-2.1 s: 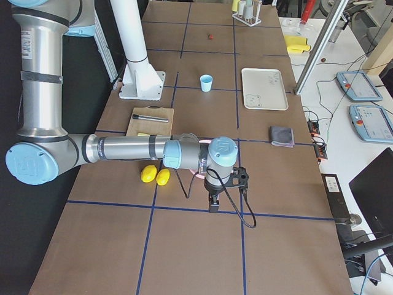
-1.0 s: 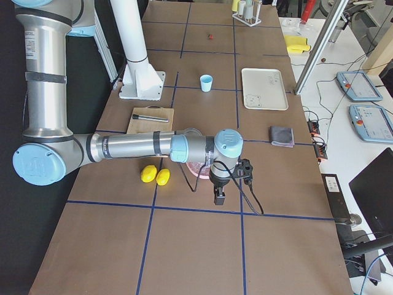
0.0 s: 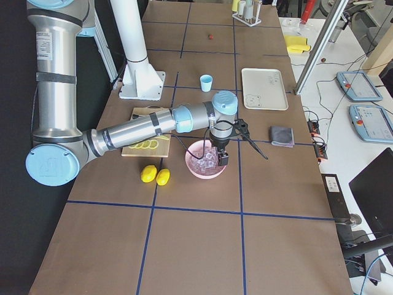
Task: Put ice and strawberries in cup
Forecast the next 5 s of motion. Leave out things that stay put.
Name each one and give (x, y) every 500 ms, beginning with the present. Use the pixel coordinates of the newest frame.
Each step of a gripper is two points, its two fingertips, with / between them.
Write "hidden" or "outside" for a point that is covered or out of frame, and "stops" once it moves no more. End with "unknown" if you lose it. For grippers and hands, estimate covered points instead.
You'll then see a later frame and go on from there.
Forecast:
clear ice cube: (205, 165) (205, 165) (205, 165) (205, 165) (205, 165) (205, 165) (206, 163) (208, 155) (211, 148) (215, 125) (220, 97)
robot's right gripper: (214, 147)/(220, 164) (205, 146)/(213, 162) (200, 149)/(208, 164) (198, 153)/(205, 168) (197, 154)/(205, 168) (198, 156)/(204, 168) (200, 161)/(202, 165) (201, 157)/(203, 161) (206, 147)/(208, 151) (220, 120)/(222, 124) (224, 90)/(225, 94)

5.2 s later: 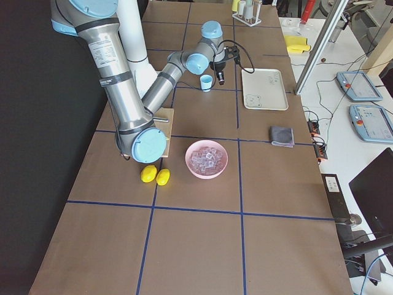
clear ice cube: (222, 84) (212, 72) (209, 74) (207, 77) (207, 77) (206, 77) hidden hidden hidden hidden hidden
robot's right gripper: (221, 80)/(222, 84) (211, 68)/(212, 71) (209, 69)/(209, 72) (207, 73)/(207, 76) (206, 74)/(207, 77) (206, 74)/(206, 77) (206, 71)/(207, 78) (205, 69)/(207, 78) (205, 69)/(207, 78) (209, 71)/(212, 82) (209, 88)/(216, 98)

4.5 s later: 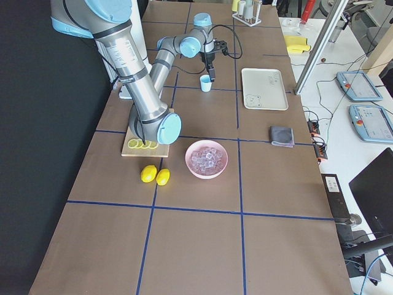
robot's right gripper: (209, 72)/(212, 82) (209, 90)/(216, 100) (208, 110)/(216, 122) (208, 127)/(216, 140) (207, 137)/(214, 151) (211, 141)/(217, 155) (212, 141)/(211, 156) (210, 145)/(202, 159) (212, 144)/(203, 157) (211, 148)/(203, 161) (211, 149)/(203, 161)

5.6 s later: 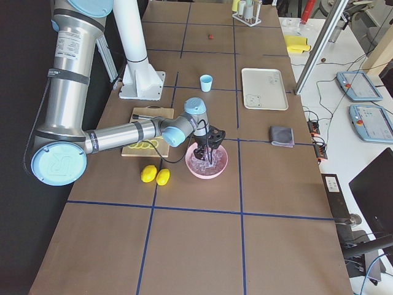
clear ice cube: (201, 157) (201, 157) (202, 156) (203, 155) (203, 152) (206, 146) (209, 139) (214, 125) (216, 104) (214, 81) (212, 71)
robot's right gripper: (211, 148)/(204, 160) (211, 149)/(203, 160) (209, 153)/(206, 158) (209, 153)/(207, 156) (209, 150)/(207, 153) (210, 141)/(208, 145) (209, 138)/(209, 141) (210, 127)/(211, 130) (218, 99)/(219, 102) (213, 75)/(214, 78) (211, 68)/(211, 70)

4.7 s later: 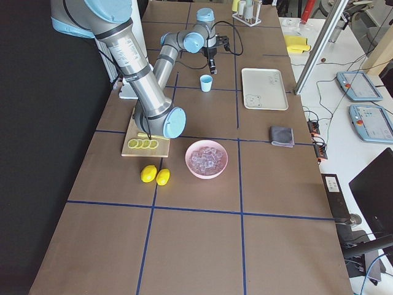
robot's right gripper: (212, 72)/(213, 74) (210, 69)/(210, 71) (207, 72)/(207, 74) (206, 74)/(206, 76) (206, 70)/(207, 77) (209, 67)/(211, 76) (216, 74)/(220, 84) (219, 92)/(227, 103) (218, 112)/(227, 124) (213, 131)/(222, 143) (210, 142)/(219, 155)

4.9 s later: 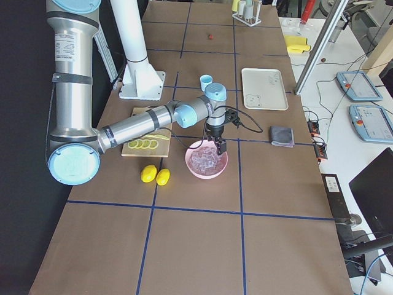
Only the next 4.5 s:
robot's right gripper: (210, 141)/(220, 154) (209, 149)/(218, 162) (209, 153)/(217, 167) (208, 153)/(216, 167) (208, 150)/(215, 164) (208, 151)/(216, 165) (208, 157)/(215, 172) stops

